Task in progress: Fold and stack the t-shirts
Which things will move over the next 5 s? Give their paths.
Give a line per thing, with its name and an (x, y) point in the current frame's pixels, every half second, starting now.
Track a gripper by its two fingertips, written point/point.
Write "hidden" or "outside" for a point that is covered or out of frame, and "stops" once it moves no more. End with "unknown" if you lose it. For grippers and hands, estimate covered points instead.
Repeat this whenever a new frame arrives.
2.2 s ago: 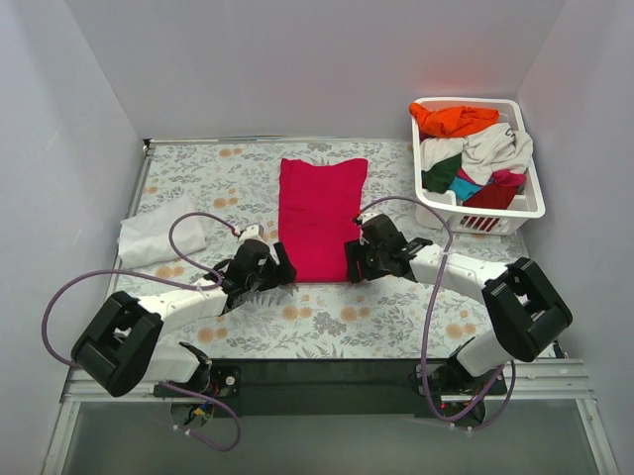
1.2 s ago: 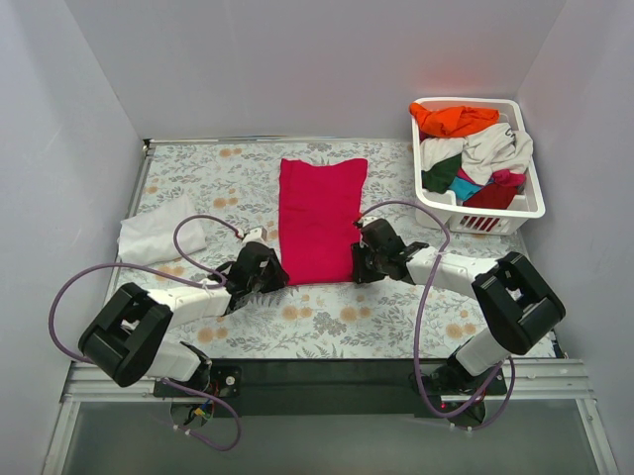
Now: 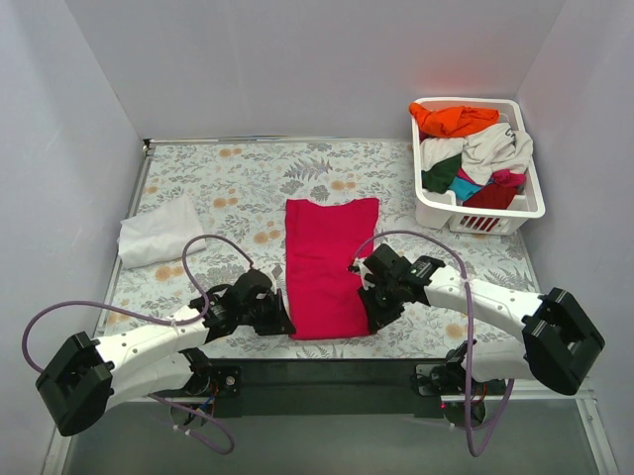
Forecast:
magenta t-shirt: (329, 268) (334, 297) (333, 295) (332, 292) (332, 289) (333, 286) (333, 282) stops
robot's left gripper: (293, 331)/(296, 331) (295, 358)/(298, 358) (299, 338)/(301, 339) (295, 306)/(298, 306) (295, 276)/(298, 276) (291, 257)/(294, 257) (293, 260)/(296, 259) (271, 224)/(300, 217) (272, 266)/(299, 259) (279, 284)/(304, 275) (284, 285)/(308, 275)
robot's right gripper: (369, 331)/(371, 329) (375, 364)/(377, 363) (365, 348)/(366, 346) (377, 299)/(380, 297) (374, 275)/(377, 273) (371, 256)/(374, 254) (371, 252)/(374, 251) (371, 214)/(394, 206) (360, 266)/(379, 258) (366, 276)/(375, 273) (364, 278)/(372, 275)

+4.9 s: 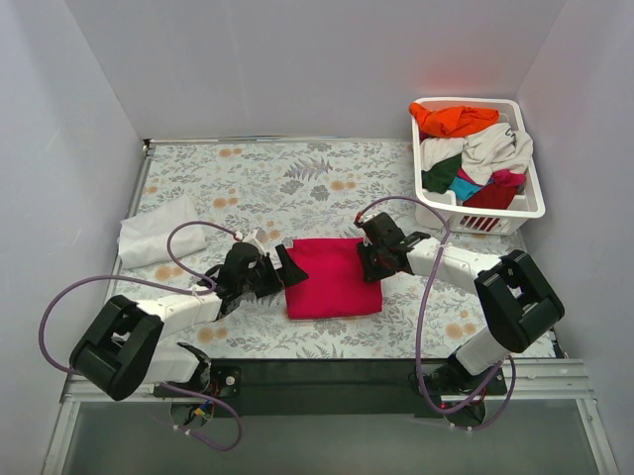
magenta t-shirt: (333, 277) (333, 278) (333, 278) (323, 267) (293, 244) (253, 224) (213, 207) (187, 196) (178, 205) (174, 217) (161, 222)
robot's left gripper: (282, 285)/(307, 275) (302, 283)/(324, 274) (313, 282)/(323, 279) (308, 272)/(312, 271) (273, 243)/(278, 243) (230, 201)/(235, 200) (205, 184)/(210, 183) (180, 186)/(185, 185) (162, 197)/(167, 196) (148, 219)/(153, 217) (130, 227)/(135, 225)
robot's right gripper: (364, 278)/(373, 275) (361, 279)/(368, 276) (360, 280)/(366, 277) (349, 272)/(369, 265) (359, 199)/(387, 192) (374, 186)/(402, 180) (375, 189)/(402, 181) (374, 193)/(400, 184) stops

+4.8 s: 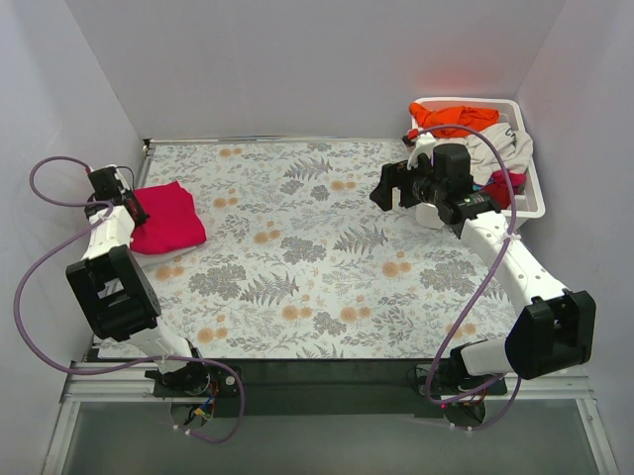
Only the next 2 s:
magenta t-shirt: (164, 220) (155, 227) (151, 230) stops
folded white t-shirt: (158, 235) hidden hidden hidden (146, 240)
robot's left gripper: (134, 224)/(139, 222) (117, 236)/(131, 228) (104, 198)/(140, 175) (176, 187)/(207, 171) (221, 197)/(253, 186)
robot's right gripper: (371, 194)/(397, 185) (371, 195)/(397, 186) (370, 195)/(396, 186) (379, 209)/(407, 203) (389, 216)/(420, 211)

